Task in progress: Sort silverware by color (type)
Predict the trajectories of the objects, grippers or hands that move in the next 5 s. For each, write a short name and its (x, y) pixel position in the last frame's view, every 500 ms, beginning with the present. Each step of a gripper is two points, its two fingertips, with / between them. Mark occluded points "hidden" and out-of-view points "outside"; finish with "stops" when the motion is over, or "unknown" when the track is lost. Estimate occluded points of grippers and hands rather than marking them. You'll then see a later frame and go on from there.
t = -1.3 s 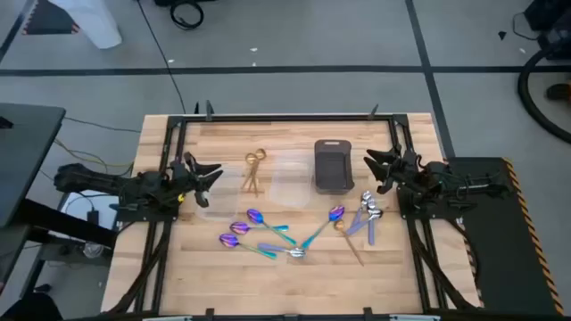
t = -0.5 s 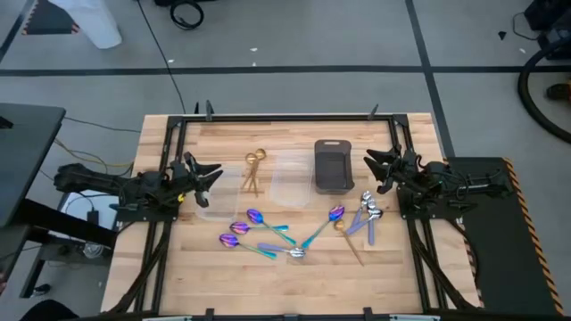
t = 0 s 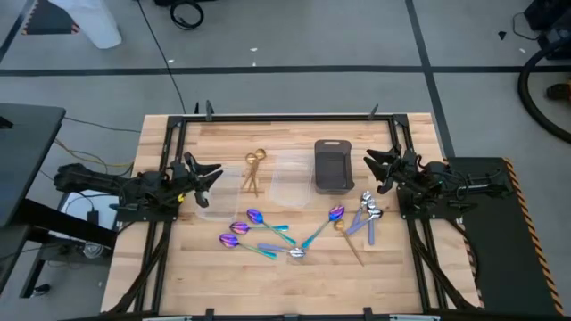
robot's left gripper: (222, 165)/(223, 171) (222, 166)/(223, 171) (222, 165)/(223, 171) (222, 166)/(223, 171) (222, 168)/(223, 172) (224, 164)/(225, 168) (233, 169)/(234, 174) (233, 166)/(236, 174) stops
robot's right gripper: (364, 157)/(366, 150) (364, 157)/(366, 150) (364, 157)/(366, 150) (365, 156)/(367, 149) (375, 148)/(377, 141) (371, 145)/(372, 140) (348, 153)/(351, 146) (321, 174)/(325, 165) (308, 196)/(309, 186) (303, 217)/(303, 206) (326, 229)/(326, 219)

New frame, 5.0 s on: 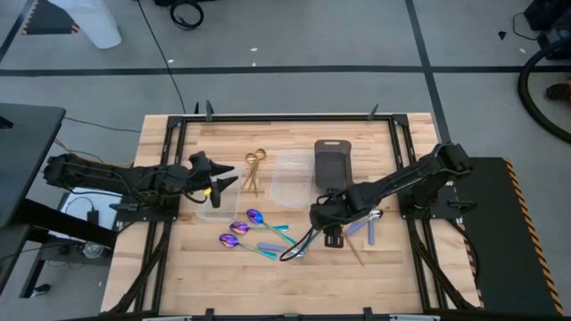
robot's left gripper: (235, 168)/(238, 177) (235, 160)/(239, 170) (234, 154)/(238, 165) stops
robot's right gripper: (326, 229)/(326, 219) (338, 232)/(340, 222) (345, 236)/(349, 227) (348, 235)/(354, 226) (351, 238)/(356, 227) (362, 231)/(364, 220) (368, 228)/(367, 216) (363, 232)/(363, 221) stops

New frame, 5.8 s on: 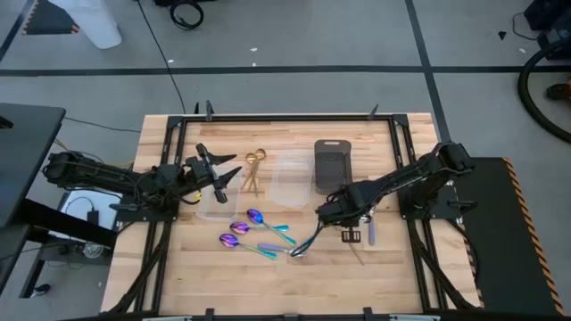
silver spoon with lavender handle: (352, 214) (347, 198) (343, 184) (338, 171) (336, 162) (335, 161) (333, 165) (331, 169) stops
robot's right gripper: (346, 221)/(346, 217) (335, 210)/(336, 206) (326, 192)/(327, 188) (326, 170)/(328, 167) (328, 156)/(330, 152) (328, 159)/(330, 157) (330, 166)/(332, 164) (330, 169)/(333, 166) (326, 165)/(330, 161) (326, 159)/(331, 154) (319, 169)/(323, 164)

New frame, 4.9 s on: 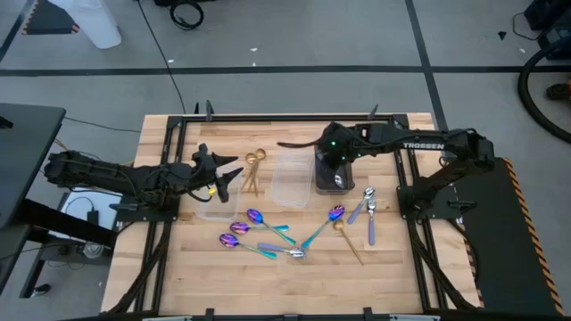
robot's right gripper: (319, 166)/(323, 160) (321, 179)/(324, 173) (331, 190)/(334, 184) (337, 197)/(340, 190) (345, 202)/(348, 195) (355, 205)/(358, 198) (372, 214)/(376, 208) (373, 221)/(378, 216) (372, 224)/(380, 217) (366, 224)/(375, 218) (367, 224)/(373, 221)

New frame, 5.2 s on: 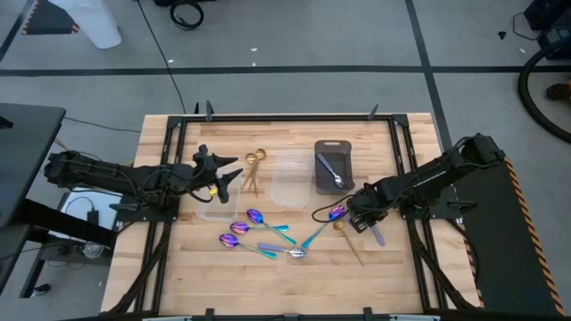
silver spoon with lavender handle: (371, 226) (370, 226) (368, 226) (365, 225) (357, 220) (348, 215) (345, 202) (347, 179) (341, 168) (336, 165) (336, 167)
robot's right gripper: (368, 224)/(370, 222) (366, 225)/(368, 224) (364, 224)/(366, 223) (362, 221)/(364, 220) (351, 215)/(353, 214) (341, 210)/(342, 209) (339, 198)/(340, 197) (344, 171)/(345, 170) (335, 160)/(337, 159) (330, 155)/(332, 154) (331, 163)/(333, 161)

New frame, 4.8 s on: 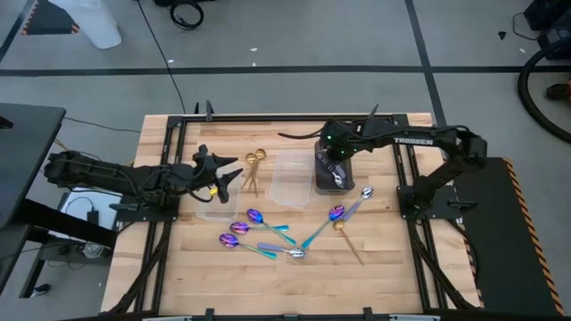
clear plastic container: (220, 193) (220, 193) (220, 193) (220, 193) (220, 193) (220, 193) (220, 193) (220, 193) (220, 193) (220, 190) (233, 188)
robot's left gripper: (238, 159)/(243, 169) (238, 159)/(243, 169) (238, 159)/(243, 169) (239, 161)/(244, 171) (249, 166)/(254, 175) (257, 189)/(261, 199) (253, 216)/(256, 226) (248, 240)/(250, 251) (246, 240)/(246, 252) (244, 245)/(243, 253) (244, 248)/(243, 251)
robot's right gripper: (328, 158)/(330, 156) (332, 166)/(334, 164) (333, 168)/(335, 167) (331, 166)/(336, 162) (331, 160)/(336, 154) (316, 180)/(320, 174) (310, 191)/(313, 185) stops

